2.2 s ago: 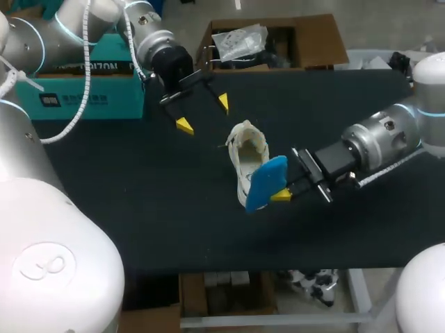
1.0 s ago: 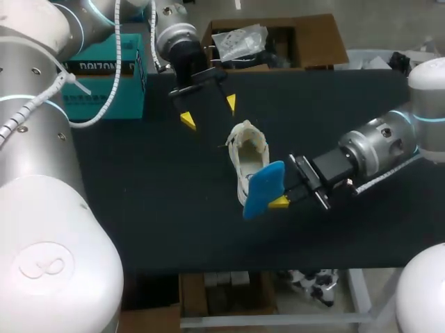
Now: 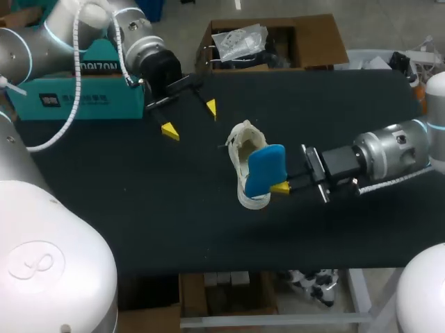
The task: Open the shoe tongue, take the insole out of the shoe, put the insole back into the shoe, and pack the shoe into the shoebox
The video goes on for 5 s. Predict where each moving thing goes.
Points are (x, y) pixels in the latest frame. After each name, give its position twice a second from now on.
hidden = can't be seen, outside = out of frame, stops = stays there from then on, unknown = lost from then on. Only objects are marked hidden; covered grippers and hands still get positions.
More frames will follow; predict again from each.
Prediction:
blue and white insole: (265, 172) (265, 160) (260, 160) (252, 162) (252, 166) (251, 169) (250, 170) (249, 172) stops
robot's left gripper: (195, 120) (193, 138) (198, 148) (206, 148) (206, 149) (213, 156) (215, 155) (216, 156) (228, 158) (233, 163) (234, 162)
robot's right gripper: (275, 187) (277, 173) (271, 172) (262, 169) (261, 171) (261, 172) (259, 170) (258, 168) (257, 171) stops

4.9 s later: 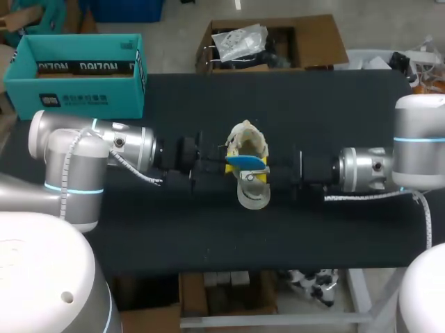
robot's left gripper: (233, 163) (235, 159) (240, 156) (238, 155) (240, 152) (241, 152) (239, 155) (241, 156) (241, 159) (242, 156) (241, 155)
robot's right gripper: (257, 172) (262, 173) (263, 173) (262, 170) (264, 169) (265, 169) (266, 171) (264, 171) (259, 170) stops

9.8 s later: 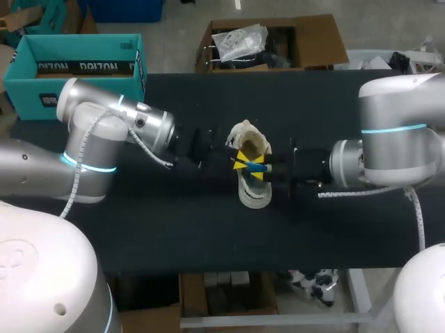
robot's left gripper: (243, 160) (243, 159) (235, 155) (218, 145) (210, 146) (206, 147) (207, 142) (203, 137) (212, 152) (216, 153) (221, 163)
robot's right gripper: (257, 171) (259, 167) (258, 172) (260, 180) (258, 188) (257, 182) (250, 179) (251, 187) (256, 179) (285, 172) (301, 170)

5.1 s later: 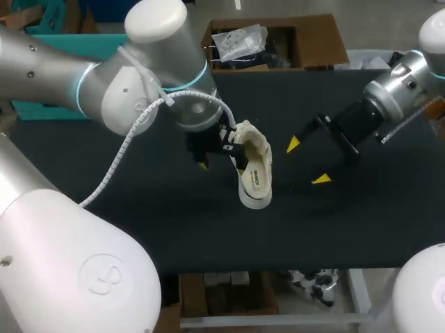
white-trimmed canvas sneaker: (252, 164) (252, 164) (252, 164) (245, 161) (236, 156) (221, 141) (207, 126) (190, 110) (149, 78) (88, 41) (65, 36)
blue and white insole: (252, 167) (252, 167) (252, 167) (245, 164) (236, 159) (221, 144) (206, 129) (188, 113) (148, 81) (87, 44) (64, 40)
robot's left gripper: (223, 164) (228, 162) (230, 158) (232, 158) (230, 151) (209, 129) (196, 104) (180, 92) (146, 54) (68, 13) (47, 7)
robot's right gripper: (305, 167) (314, 164) (320, 154) (321, 152) (326, 156) (322, 145) (316, 142) (326, 143) (324, 140) stops

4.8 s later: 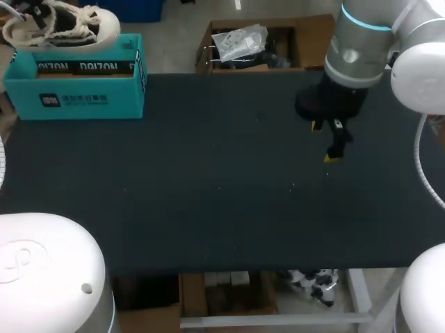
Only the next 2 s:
white-trimmed canvas sneaker: (62, 28) (70, 48) (79, 65) (83, 72) (83, 74)
blue and white insole: (61, 32) (69, 51) (79, 69) (83, 76) (83, 77)
robot's left gripper: (49, 6) (52, 20) (69, 50) (73, 54) (73, 36)

